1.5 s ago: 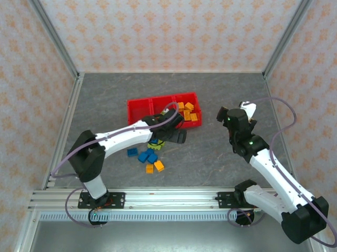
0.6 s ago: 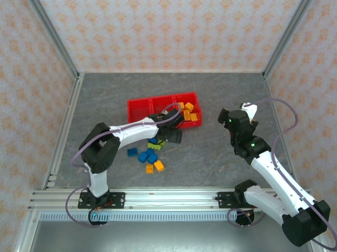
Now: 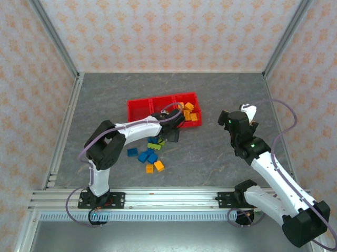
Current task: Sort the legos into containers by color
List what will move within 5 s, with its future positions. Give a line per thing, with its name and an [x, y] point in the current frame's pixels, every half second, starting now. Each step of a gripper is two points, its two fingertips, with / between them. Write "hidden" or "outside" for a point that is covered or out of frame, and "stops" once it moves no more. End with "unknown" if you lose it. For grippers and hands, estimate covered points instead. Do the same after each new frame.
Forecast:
green lego brick: [161, 141] [163, 141] [166, 141] [167, 138] [166, 126] [164, 113] [163, 108] stops
robot's left gripper: [157, 134]/[172, 136] [160, 135]/[170, 136] [165, 136]/[171, 137] [167, 130]/[172, 130] [165, 97]/[170, 97] [158, 97]/[167, 97] [152, 96]/[168, 96] [144, 126]/[161, 128] [147, 136]/[162, 137] [149, 140]/[162, 140] [153, 139]/[162, 139]

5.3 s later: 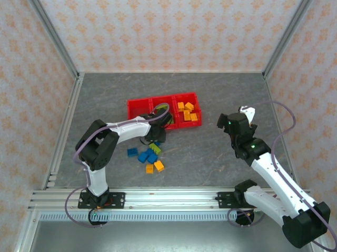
blue lego brick: [156, 142] hidden hidden [141, 113] hidden [138, 120] [138, 120] [138, 120] [138, 120] [138, 120] hidden
robot's left gripper: [153, 138]/[161, 138] [155, 130]/[161, 130] [141, 107]/[147, 106] [137, 109]/[144, 107] [129, 111]/[144, 108] [119, 134]/[136, 129] [119, 151]/[137, 145] [123, 156]/[136, 151] [126, 154]/[134, 151] [139, 116]/[147, 113] [136, 107]/[144, 106]

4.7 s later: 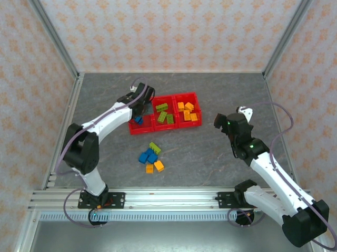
long green lego brick: [155, 148] [155, 148] [155, 148] [155, 148] [155, 148] [155, 148] [155, 149] [154, 149] hidden hidden [164, 107]
robot's left gripper: [140, 109]/[148, 108] [135, 107]/[145, 106] [130, 105]/[148, 103] [146, 127]/[164, 131] [149, 139]/[166, 146] [148, 143]/[163, 150] [152, 144]/[163, 150] [152, 144]/[162, 150] [153, 135]/[163, 140] [149, 101]/[160, 102] [155, 102]/[165, 103]

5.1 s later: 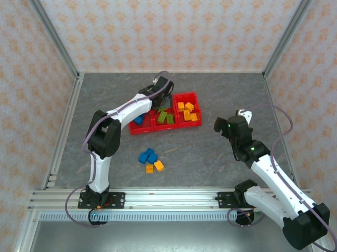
orange lego brick: [159, 166] [159, 166] [159, 166] [159, 166] hidden hidden hidden hidden hidden [163, 159] [163, 159]
robot's left gripper: [155, 101]/[167, 101] [153, 95]/[171, 95] [144, 107]/[164, 108] [151, 146]/[170, 141] [159, 173]/[174, 161] [158, 177]/[171, 166] [158, 173]/[169, 165] [161, 165]/[169, 160] [164, 154]/[169, 152] [155, 148]/[173, 146] [156, 149]/[172, 148]
robot's right gripper: [221, 120]/[241, 127] [220, 121]/[239, 127] [219, 121]/[238, 127] [215, 122]/[233, 128] [214, 126]/[231, 133] [215, 126]/[232, 134] stops

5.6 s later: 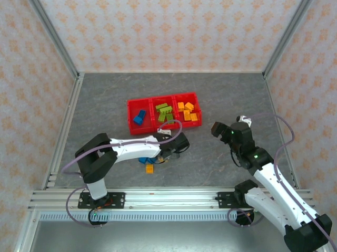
orange lego brick: [163, 159] [165, 159] [167, 160] hidden hidden hidden hidden [186, 119] stops
robot's left gripper: [157, 152]/[172, 151] [161, 153]/[172, 153] [162, 154]/[177, 154] [162, 158]/[173, 158] [169, 153]/[177, 154] [185, 109]/[193, 109] [181, 104]/[188, 105] [176, 103]/[191, 104] [157, 111]/[176, 111] [149, 144]/[163, 143] [144, 157]/[156, 155]
robot's right gripper: [217, 125]/[235, 133] [218, 125]/[235, 133] [218, 126]/[235, 133] [218, 126]/[235, 133] [219, 126]/[237, 133] [223, 124]/[241, 132] [224, 124]/[243, 132] [224, 124]/[242, 132] [222, 125]/[240, 132] [215, 124]/[233, 132] [213, 124]/[230, 131]

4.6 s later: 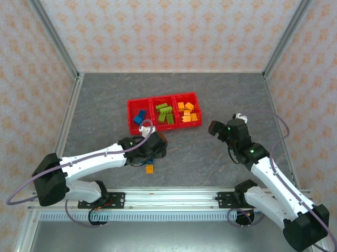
blue lego brick: [150, 160] hidden hidden hidden hidden hidden hidden hidden [146, 121] hidden hidden
robot's left gripper: [148, 148]/[162, 147] [144, 157]/[156, 156] [148, 157]/[158, 156] [157, 154]/[167, 154] [156, 157]/[167, 157] [157, 158]/[165, 158] [160, 153]/[166, 153] [147, 120]/[153, 119] [137, 116]/[144, 114] [139, 116]/[148, 114] [129, 118]/[147, 113]

